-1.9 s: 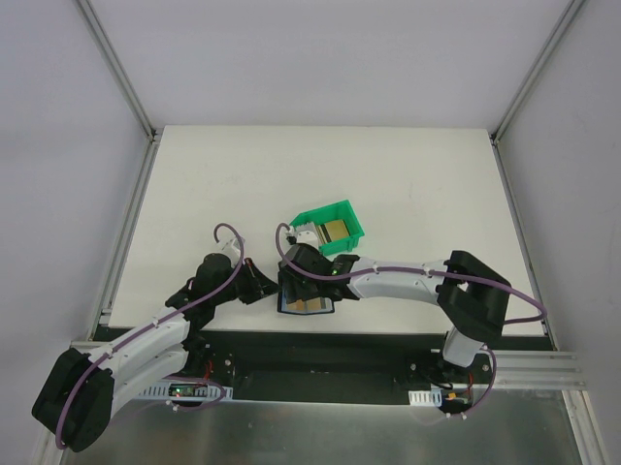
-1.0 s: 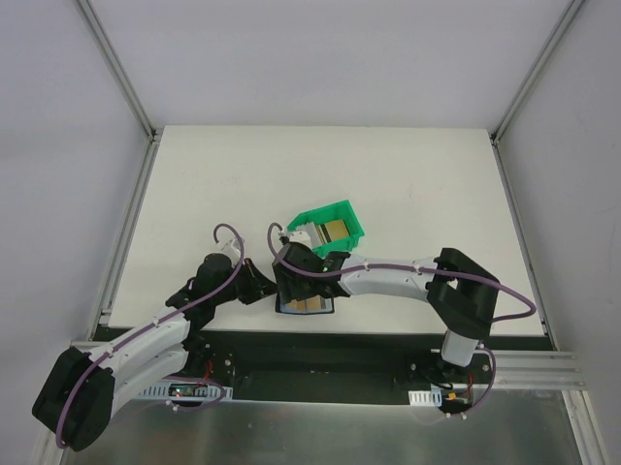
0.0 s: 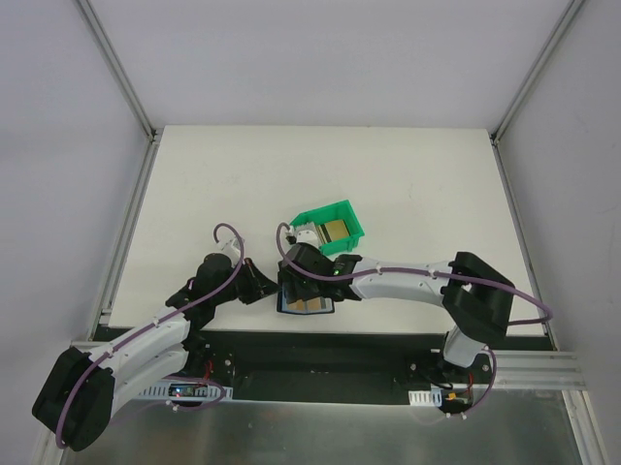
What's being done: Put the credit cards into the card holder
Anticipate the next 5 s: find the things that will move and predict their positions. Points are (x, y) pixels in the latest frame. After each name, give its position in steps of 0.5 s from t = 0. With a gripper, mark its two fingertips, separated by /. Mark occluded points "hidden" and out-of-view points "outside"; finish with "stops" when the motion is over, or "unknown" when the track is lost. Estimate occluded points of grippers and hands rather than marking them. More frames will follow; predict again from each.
robot's right gripper: (287, 294)/(307, 288) (285, 296)/(306, 290) (283, 296)/(304, 290) (286, 297)/(303, 291) (295, 293)/(308, 288) (300, 290)/(308, 287) (306, 287)/(310, 285) (319, 292)/(324, 290) (318, 288)/(331, 284) (311, 244)/(336, 240) (306, 235)/(330, 232)

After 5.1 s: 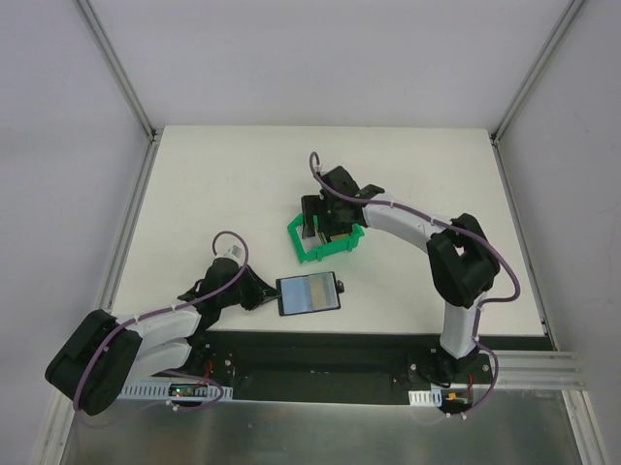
green plastic bin: (326, 231) (324, 231) (319, 233) (310, 233) stops
gold credit card: (324, 232) (323, 233) (319, 233) (313, 230) (323, 221) (325, 265) (319, 283) (314, 290) (311, 293) (310, 295) (302, 297)
robot's right gripper: (304, 236)/(328, 233) (299, 236)/(319, 235) (304, 233)/(312, 233) (313, 230)/(313, 230) (325, 214)/(325, 214) (329, 260)/(329, 260) (321, 281)/(321, 281) (316, 288)/(316, 288) (313, 294)/(313, 294) (312, 297)/(312, 297) (301, 298)/(305, 299)

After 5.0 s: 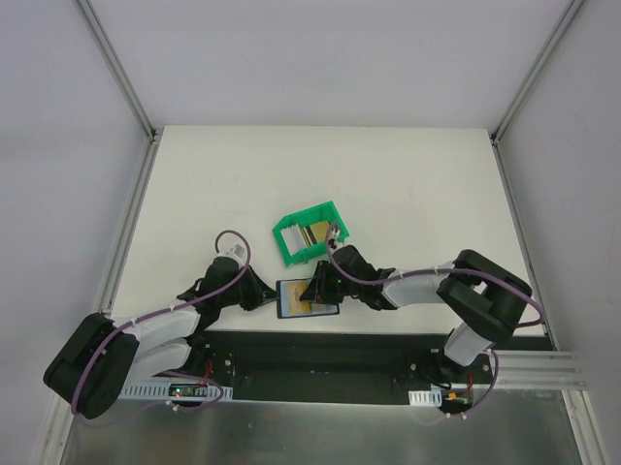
gold credit card: (302, 297) (299, 297) (297, 296) (296, 295) (296, 294) (296, 294) (302, 294) (308, 294) (318, 294) hidden hidden
robot's right gripper: (301, 298)/(306, 299) (299, 296)/(307, 297) (297, 299)/(305, 299) (297, 292)/(311, 289) (288, 297)/(305, 292) (283, 297)/(301, 292) (289, 297)/(296, 295) (298, 293)/(305, 291) (308, 287)/(315, 285) (320, 288)/(330, 286) (318, 299)/(328, 297)

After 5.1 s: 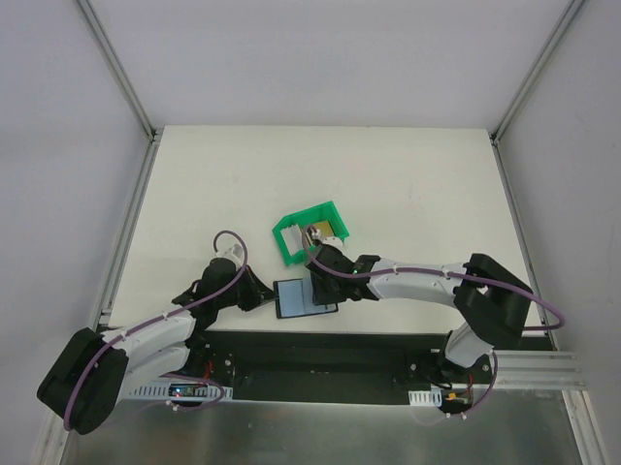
gold credit card: (308, 235) hidden hidden (308, 235) (308, 235) (308, 235) (307, 236) (305, 236) (303, 235) (305, 228) (315, 221)
robot's right gripper: (314, 300)/(323, 299) (302, 300)/(309, 298) (270, 301)/(279, 298) (290, 271)/(303, 267) (298, 229)/(317, 227) (292, 233)/(311, 231) (288, 240)/(307, 239) (291, 239)/(302, 238) (293, 235)/(298, 235) (304, 229)/(304, 229) (318, 211)/(318, 211)

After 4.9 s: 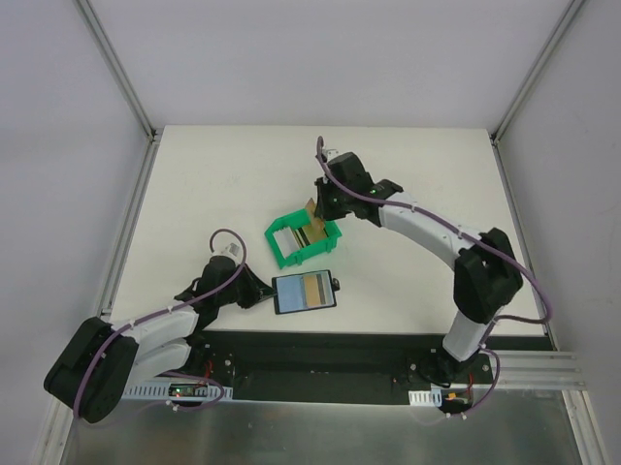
gold credit card: (315, 216) (312, 259) (308, 284) (307, 288) (307, 291) (305, 292) (302, 293) (300, 294) (296, 295) stops
robot's right gripper: (317, 214)/(317, 214) (315, 262)/(315, 262) (310, 282)/(310, 282) (311, 289)/(311, 289) (307, 290)/(307, 290) (307, 291)/(307, 291) (301, 292)/(301, 292) (304, 286)/(312, 288) (294, 290)/(301, 291) stops

